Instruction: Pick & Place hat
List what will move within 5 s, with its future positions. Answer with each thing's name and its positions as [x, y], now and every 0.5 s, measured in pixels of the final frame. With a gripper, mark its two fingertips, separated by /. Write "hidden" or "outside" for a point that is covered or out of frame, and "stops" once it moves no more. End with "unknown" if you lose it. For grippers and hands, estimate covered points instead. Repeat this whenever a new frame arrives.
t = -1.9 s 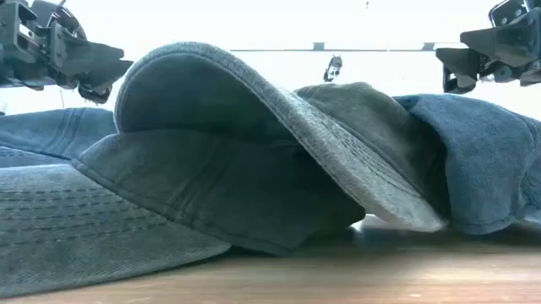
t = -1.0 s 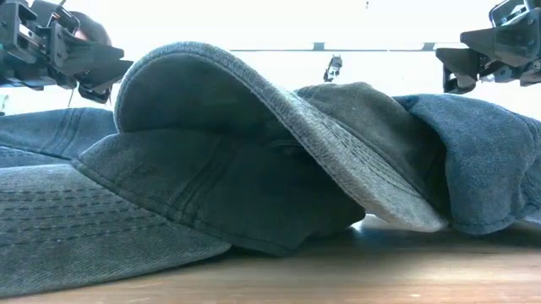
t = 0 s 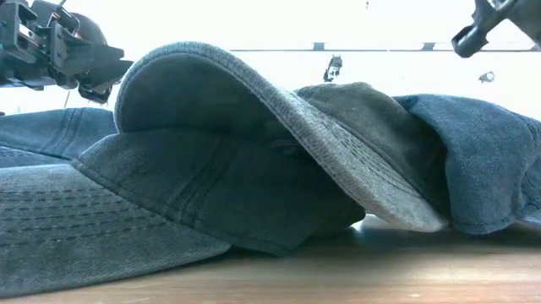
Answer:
blue denim cap: [480, 162] [480, 162] [480, 162] [480, 162] [480, 162] [480, 176] [446, 168] [413, 160] [385, 155] [381, 163] [377, 172]
blue denim cap: [52, 144] [52, 144] [52, 144] [52, 144] [52, 144] [34, 144] stops
grey denim cap: [294, 135] [294, 135] [294, 135] [294, 135] [294, 135] [270, 176] [250, 173] [229, 171] [213, 169] stops
grey denim cap: [165, 207] [165, 207] [165, 207] [165, 207] [165, 207] [118, 211] [113, 207] [107, 204] [103, 201] stops
robot's left gripper: [133, 68]/[122, 57] [133, 70]/[121, 60] [133, 72]/[122, 62] [133, 73]/[122, 63] [133, 73]/[122, 62] [133, 73]/[122, 63] [133, 73]/[122, 63] [133, 73]/[122, 63] [133, 73]/[122, 63] [134, 69]/[123, 59] [131, 51]/[122, 25]
robot's right gripper: outside outside/[419, 20] outside outside [528, 160]/outside [516, 149]/[528, 166] [416, 43]/[416, 44] [413, 34]/[413, 34] [394, 123]/[394, 123] [378, 136]/[392, 147] [396, 102]/[415, 110]

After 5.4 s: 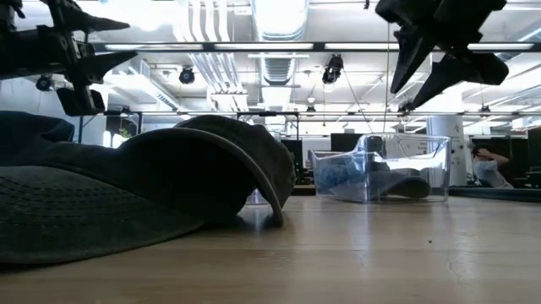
blue denim cap: [34, 144] [34, 144] [31, 147] [40, 157] [57, 172] [72, 184] [70, 186] [69, 189] [77, 194] [85, 198] [196, 72]
grey denim cap: [213, 169] [213, 169] [213, 169] [258, 168] [333, 168] [391, 168] [382, 170] [372, 172] stops
grey denim cap: [103, 201] [103, 201] [103, 201] [164, 201] [267, 201] [343, 201] [315, 200] [287, 199] [290, 198] stops
robot's left gripper: [134, 59]/[130, 34] [47, 97]/[49, 71] outside outside [30, 113]/outside outside outside outside outside outside outside
robot's right gripper: [392, 95]/[411, 108] [365, 92]/[384, 122] [285, 72]/[315, 116] [130, 83]/[169, 125] [199, 171]/[246, 197] [189, 29]/[232, 74] [107, 141]/[151, 181] [112, 143]/[149, 173] [110, 141]/[138, 166] [146, 158]/[147, 159] outside

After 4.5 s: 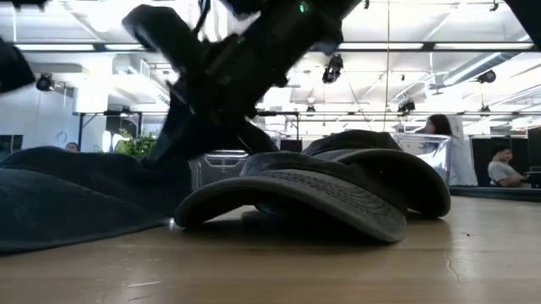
blue denim cap: [85, 198] [196, 72] [369, 74] [372, 111] [385, 135] [396, 150] [396, 136] [398, 132] [401, 128] stops
grey denim cap: [292, 196] [292, 196] [292, 196] [292, 196] [292, 196] [292, 196] [290, 197] [276, 200] [262, 203] stops
robot's left gripper: outside outside outside [146, 27]/[152, 9] [144, 52]/[151, 38] [160, 40]/[168, 20] [180, 29]/[193, 4] [201, 50]/[216, 20] [209, 68]/[224, 42] [215, 61]/[227, 36] [215, 61]/[226, 35]
robot's right gripper: [146, 158]/[147, 159] outside [369, 27]/[369, 27] [370, 72]/[370, 72] [388, 132]/[389, 132] [382, 130]/[397, 130] [372, 109]/[383, 111] [371, 96]/[374, 99] [379, 97]/[387, 96] [371, 84]/[376, 92] [401, 77]/[417, 90]

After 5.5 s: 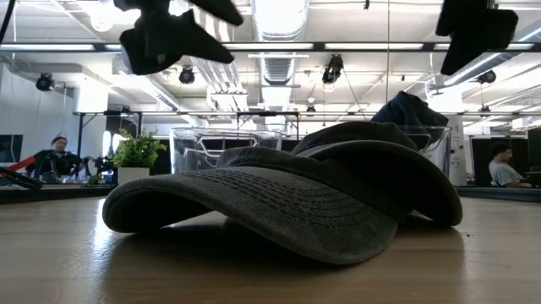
blue denim cap: [406, 130] [406, 130] [406, 130] [406, 130] [404, 130] [377, 135] [361, 137] stops
grey denim cap: [376, 172] [376, 172] [376, 172] [376, 172] [363, 168] [323, 162] [310, 162] [306, 118] [296, 64] [257, 65] [225, 134]
grey denim cap: [262, 203] [262, 203] [262, 203] [262, 203] [263, 202] [280, 198] [308, 200] [337, 201] [359, 201] stops
clear plastic bin: [387, 166] [387, 166] [387, 166] [387, 166] [386, 166] [354, 167] [345, 167] stops
robot's left gripper: [233, 51]/[242, 18] [226, 44]/outside outside [307, 76]/[310, 70] [311, 133]/[310, 136] [337, 129]/[343, 126] [358, 67]/[368, 54] outside outside outside outside
robot's right gripper: [441, 39]/[445, 76] [445, 52]/[435, 86] outside [441, 91]/[505, 161] [355, 109]/[397, 166] [330, 108]/[361, 154] [350, 142]/[358, 152] [364, 105]/[365, 106] outside outside [245, 83]/[245, 84]

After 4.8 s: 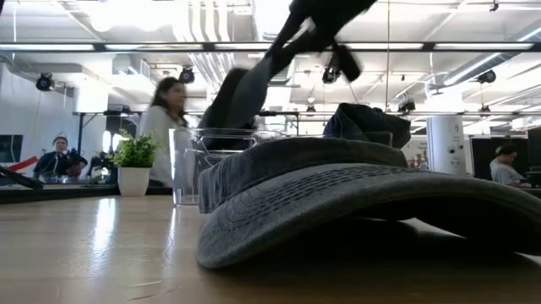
grey denim cap: [235, 114] [210, 164] [210, 174] stops
grey denim cap: [359, 201] [359, 201] [359, 201] [359, 201] [359, 201] [359, 201] [339, 174] [314, 141] [288, 108] [262, 92] [232, 97]
clear plastic bin: [226, 167] [226, 167] [214, 167] stops
robot's left gripper: outside [157, 16]/[158, 2] [160, 29]/[158, 12] outside [216, 27]/outside [268, 109]/[261, 112] [236, 182]/[220, 187] [275, 122]/[268, 110] outside outside outside
robot's right gripper: [265, 57]/[265, 58] [217, 114]/[217, 114] [204, 104]/[220, 117] [252, 42]/[275, 68] [476, 20]/[500, 94] outside [360, 122]/[422, 197] [352, 117]/[388, 160] [378, 37]/[379, 39] outside [234, 62]/[234, 63]

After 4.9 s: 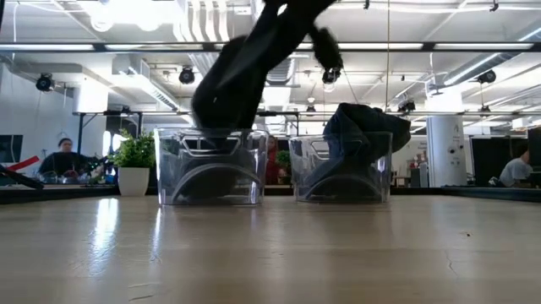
grey denim cap: [210, 176] [208, 180] [200, 182] [190, 182] stops
grey denim cap: [241, 83] [210, 135] [200, 147] [194, 143] [195, 137] [199, 139] [202, 143] stops
clear plastic bin: [211, 167] [209, 167] [198, 167] [187, 165] stops
robot's left gripper: outside outside [132, 7]/outside outside outside outside outside outside outside [147, 45]/[143, 22] [142, 76]/[137, 55]
robot's right gripper: [246, 41]/[246, 41] [204, 116]/[204, 116] [194, 144]/[203, 146] [177, 122]/[201, 127] [178, 74]/[203, 84] [222, 93]/[245, 102] outside/[287, 27] outside outside outside/[418, 24] outside

